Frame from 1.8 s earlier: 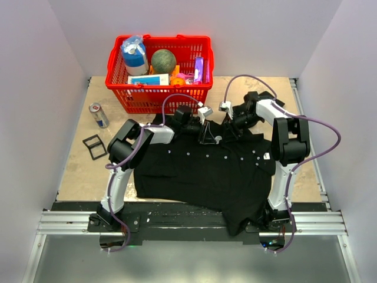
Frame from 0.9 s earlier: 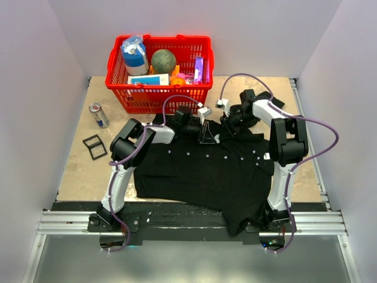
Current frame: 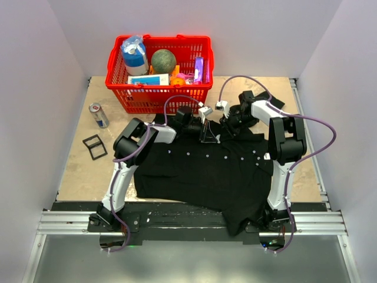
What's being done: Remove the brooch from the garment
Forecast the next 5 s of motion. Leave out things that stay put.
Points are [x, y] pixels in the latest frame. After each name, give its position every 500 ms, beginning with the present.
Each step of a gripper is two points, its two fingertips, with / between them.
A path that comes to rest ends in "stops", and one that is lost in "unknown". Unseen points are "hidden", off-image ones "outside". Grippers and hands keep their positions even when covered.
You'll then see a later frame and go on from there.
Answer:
robot's right gripper: [219, 140]/[221, 137] [220, 140]/[222, 137] [220, 141]/[221, 138] [219, 140]/[221, 137] [219, 139]/[221, 136] [220, 138]/[222, 136] [219, 138]/[221, 136] [219, 138]/[222, 136] [220, 138]/[223, 137] [220, 140]/[224, 137] [229, 135]/[233, 133]

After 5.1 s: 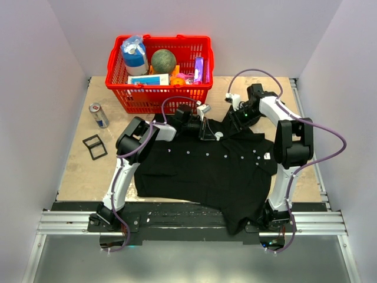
round silver brooch: [219, 136] [219, 135] [218, 135] [216, 135] [216, 133] [219, 127] [216, 124] [215, 126] [206, 136] [188, 144] [176, 145]
black buttoned shirt: [210, 163] [210, 163] [210, 163] [210, 163] [210, 163] [210, 163] [210, 163] [214, 158] [216, 156] stops
robot's left gripper: [216, 138]/[216, 138] [217, 135]/[217, 136] [215, 138]/[215, 138] [213, 139]/[213, 139] [214, 135]/[214, 136] [216, 129]/[216, 129] [214, 126]/[214, 126] [214, 127]/[214, 127] [205, 135]/[205, 135] [186, 139]/[186, 140] [173, 147]/[173, 147]
robot's right gripper: [229, 134]/[233, 132] [233, 122]/[237, 118] [233, 139]/[238, 134] [233, 139]/[238, 133] [234, 139]/[236, 137] [224, 143]/[225, 142] [224, 144]/[225, 143] [239, 124]/[240, 124] [249, 119]/[256, 114] [252, 159]/[257, 153] [253, 157]/[257, 153]

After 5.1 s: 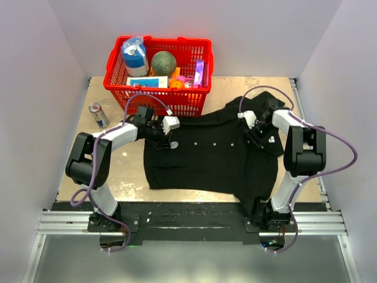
round silver brooch: [174, 144] [177, 135] [185, 117] [191, 111] [194, 110] [194, 111] [194, 112] [193, 111] [193, 109] [191, 108] [191, 106]
black buttoned shirt: [217, 154] [216, 143] stops
robot's left gripper: [171, 146]/[171, 146] [172, 143]/[172, 143] [184, 107]/[184, 107] [188, 106]/[189, 106] [191, 112]/[191, 112] [192, 112]/[192, 113] [192, 114]/[192, 114] [192, 113]/[192, 114] [192, 112]/[192, 113] [191, 110]/[191, 111] [189, 109]/[189, 110]
robot's right gripper: [253, 149]/[257, 145] [250, 131]/[255, 127] [234, 98]/[243, 89] [205, 110]/[211, 95] [197, 114]/[199, 101] [196, 116]/[197, 106] [195, 116]/[197, 108] [195, 114]/[196, 107] [195, 112]/[197, 106] [194, 110]/[197, 105] [194, 108]/[196, 105]

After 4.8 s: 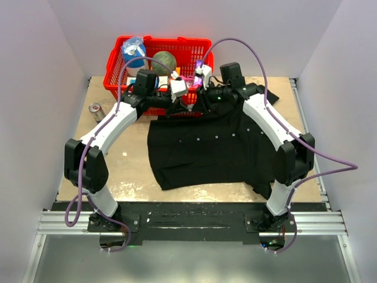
round silver brooch: [190, 107] [192, 104] [193, 103] [192, 104] [192, 103] [192, 102] [194, 103] [200, 109] [200, 110] [196, 116] [182, 130]
robot's left gripper: [189, 110]/[189, 110] [190, 107]/[190, 108] [191, 106]/[191, 107] [191, 106]/[191, 107] [191, 106]/[191, 107] [191, 105]/[191, 106] [193, 103]/[193, 103] [196, 109]/[197, 110] [197, 110]/[197, 111] [193, 117]/[193, 117] [156, 135]/[156, 135]
robot's right gripper: [193, 109]/[196, 106] [195, 106]/[198, 104] [195, 105]/[199, 102] [194, 106]/[198, 101] [193, 105]/[197, 100] [194, 103]/[199, 99] [197, 100]/[202, 95] [214, 88]/[221, 80] [224, 94]/[234, 86] [218, 109]/[222, 102] [211, 128]/[215, 121]

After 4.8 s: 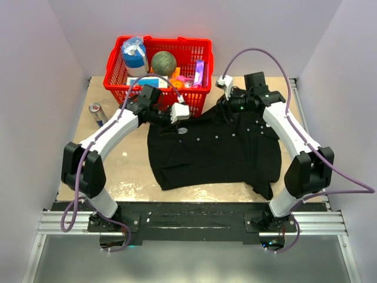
robot's left gripper: [178, 130]/[178, 131] [129, 139]/[129, 139] [113, 141]/[113, 142] [91, 152]/[91, 152] [88, 150]/[89, 150] [94, 152]/[94, 152] [97, 149]/[97, 149] stops
robot's right gripper: [212, 121]/[216, 113] [209, 125]/[214, 118] [202, 122]/[210, 114] [199, 124]/[207, 116] [192, 131]/[200, 122] [198, 137]/[206, 126] [198, 140]/[205, 129] stops

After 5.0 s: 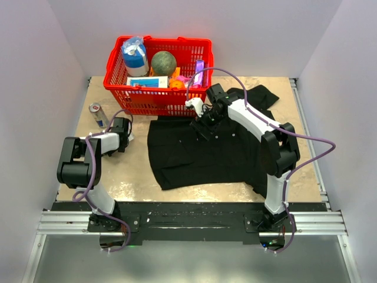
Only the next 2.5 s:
robot's left gripper: [96, 148]/[97, 150] [97, 151]/[99, 154] [98, 148]/[100, 152] [99, 150]/[102, 154] [150, 112]/[156, 119] [146, 53]/[166, 67]
robot's right gripper: [200, 142]/[207, 130] [200, 142]/[207, 130] [200, 142]/[207, 130] [201, 145]/[208, 133] [196, 137]/[205, 124] [201, 61]/[223, 49]

